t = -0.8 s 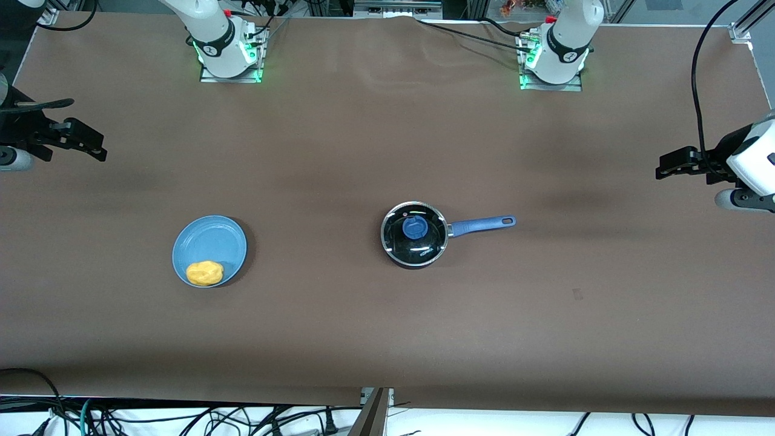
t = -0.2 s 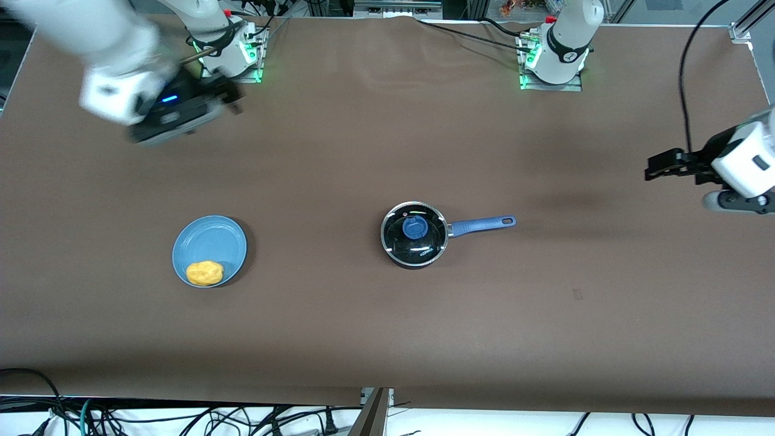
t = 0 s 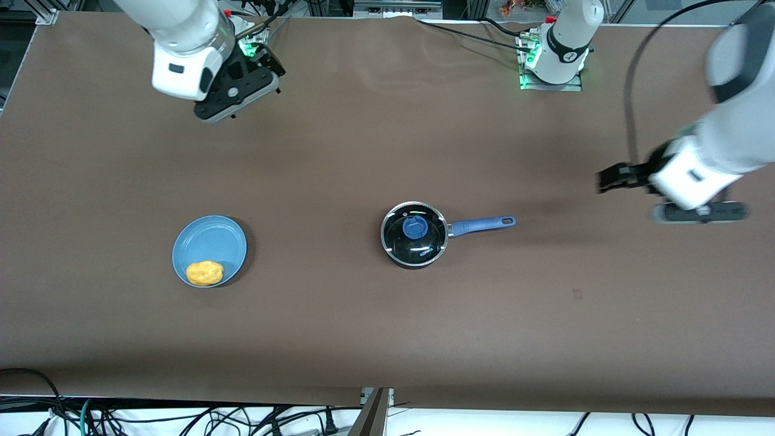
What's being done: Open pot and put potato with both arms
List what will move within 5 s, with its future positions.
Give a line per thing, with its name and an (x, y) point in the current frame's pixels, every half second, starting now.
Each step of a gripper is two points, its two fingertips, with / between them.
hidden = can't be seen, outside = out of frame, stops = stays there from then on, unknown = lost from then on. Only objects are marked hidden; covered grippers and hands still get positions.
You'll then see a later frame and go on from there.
yellow potato: (205, 272) (205, 272) (205, 272) (205, 272) (205, 272) (205, 272) (205, 272) (205, 272) (206, 271) (212, 266) (231, 253)
glass lid with blue knob: (414, 234) (414, 234) (414, 234) (414, 234) (414, 234) (414, 234) (414, 234) (415, 234) (416, 234) (436, 238) (507, 253)
robot's left gripper: (602, 188)/(647, 188) (508, 214)/(548, 207) (435, 222)/(471, 212) (396, 222)/(431, 213) (391, 229)/(426, 222) (392, 229)/(427, 224) (396, 230)/(431, 227) (398, 230)/(430, 227) (402, 231)/(426, 228) (407, 228)/(432, 224) (479, 247)/(507, 245)
robot's right gripper: (232, 113)/(273, 90) (239, 109)/(279, 85) (158, 145)/(203, 131) (94, 171)/(139, 165) (90, 182)/(136, 178) (135, 233)/(173, 234) (171, 257)/(201, 269) (180, 267)/(207, 280) (183, 270)/(209, 284) (188, 270)/(210, 283) (208, 265)/(218, 270)

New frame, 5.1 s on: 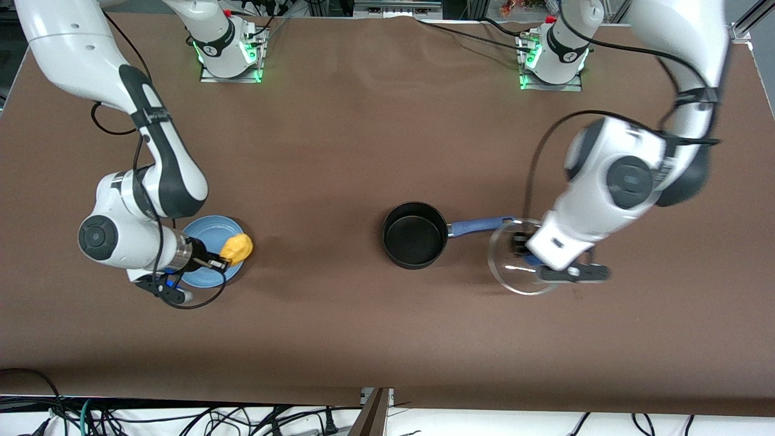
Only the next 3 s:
yellow potato: (236, 249) (288, 243) (339, 237) (377, 234) (397, 234) (414, 234) (419, 233)
glass lid with blue knob: (526, 257) (575, 254) (625, 252) (651, 251) stops
robot's left gripper: (517, 253)/(544, 253) (632, 250)/(660, 255) (652, 246)/(677, 250) (648, 248)/(672, 252) (659, 244)/(694, 251) (696, 204)/(738, 211) (668, 178)/(716, 183)
robot's right gripper: (217, 260)/(227, 264) (241, 251)/(250, 255) (304, 238)/(314, 244) (378, 235)/(386, 242) (379, 234)/(398, 252) (292, 240)/(323, 257) (164, 183)/(206, 187)

